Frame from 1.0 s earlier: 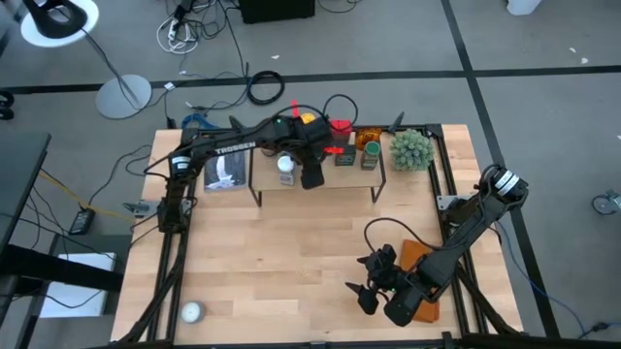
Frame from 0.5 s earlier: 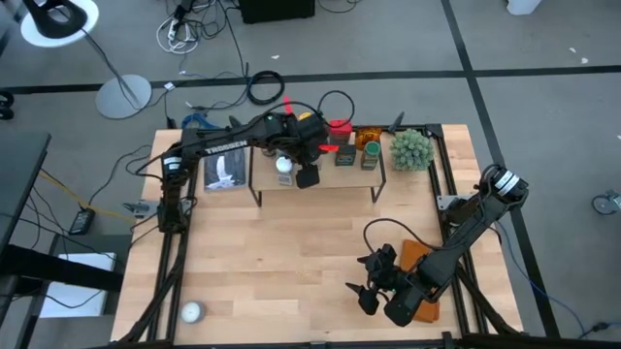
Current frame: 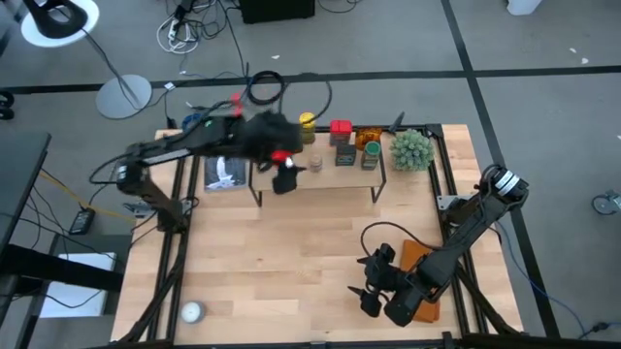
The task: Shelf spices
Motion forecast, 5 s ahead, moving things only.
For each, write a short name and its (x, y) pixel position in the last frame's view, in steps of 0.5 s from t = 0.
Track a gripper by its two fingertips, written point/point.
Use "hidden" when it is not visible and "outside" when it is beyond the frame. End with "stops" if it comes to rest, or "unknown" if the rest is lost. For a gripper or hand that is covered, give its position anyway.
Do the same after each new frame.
robot's left gripper: (303, 147)/(306, 167) (280, 201)/(280, 224) (262, 214)/(261, 234) (257, 206)/(259, 224) (257, 195)/(258, 212) (248, 195)/(248, 213) (244, 192)/(244, 210) stops
robot's right gripper: (348, 287)/(357, 262) (328, 261)/(334, 235) (341, 239)/(340, 215) (373, 231)/(368, 209) (378, 231)/(373, 209) (382, 230)/(377, 208) (384, 230)/(378, 209) (388, 230)/(383, 207) (394, 224)/(388, 202) (389, 220)/(383, 198) (382, 227)/(379, 206)

